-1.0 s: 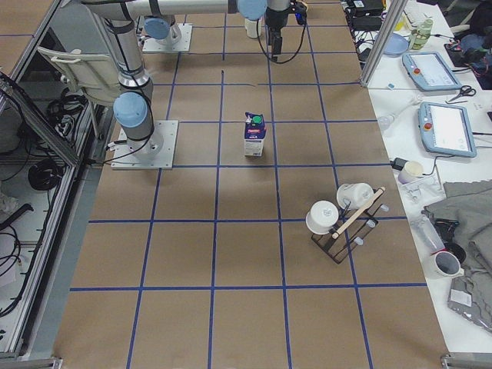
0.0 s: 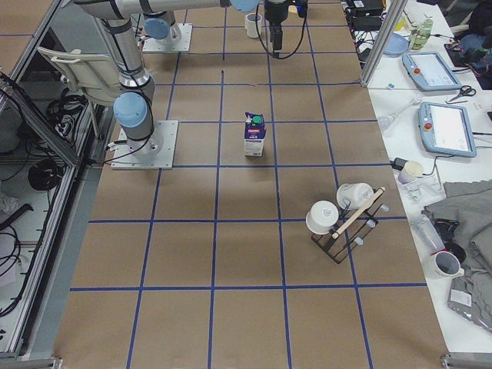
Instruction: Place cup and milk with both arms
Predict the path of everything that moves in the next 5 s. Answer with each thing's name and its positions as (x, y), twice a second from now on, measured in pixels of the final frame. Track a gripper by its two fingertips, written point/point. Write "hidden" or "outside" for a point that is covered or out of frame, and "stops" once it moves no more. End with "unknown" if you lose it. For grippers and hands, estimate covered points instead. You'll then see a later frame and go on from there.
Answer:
robot's left gripper: outside outside outside outside outside (257, 5)/(256, 12) (253, 15)/(252, 20) (253, 20)/(253, 21) (261, 29)/(261, 30) (255, 52)/(255, 52) (246, 64)/(246, 65)
robot's right gripper: (273, 43)/(276, 57) (273, 43)/(275, 58) (273, 44)/(275, 58) (273, 44)/(275, 58) (273, 44)/(275, 58) (272, 46)/(274, 60) (272, 56)/(273, 70) (270, 68)/(272, 84) (260, 89)/(262, 106) (251, 107)/(252, 123) (249, 116)/(250, 128)

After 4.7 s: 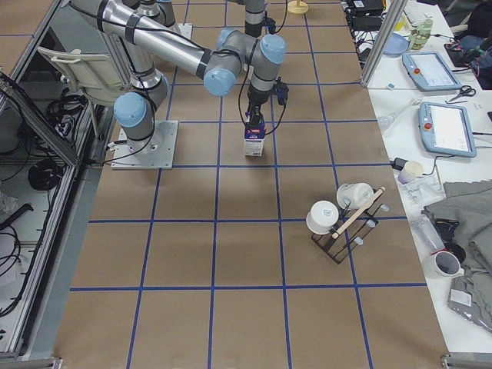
blue and white milk carton: (254, 135) (256, 134) (258, 133) (260, 125) (256, 102) (253, 87) (251, 82) stops
robot's left gripper: (251, 59)/(251, 60) (245, 65)/(246, 66) (258, 42)/(260, 48) outside outside outside outside outside stops
robot's right gripper: (250, 112)/(250, 127) (249, 117)/(250, 127) (252, 117)/(252, 124) (254, 108)/(255, 115) (251, 81)/(251, 87) (247, 69)/(247, 74) (245, 66)/(245, 72) (244, 65)/(244, 71) (248, 61)/(248, 72) (266, 40)/(265, 54) (272, 39)/(270, 54)

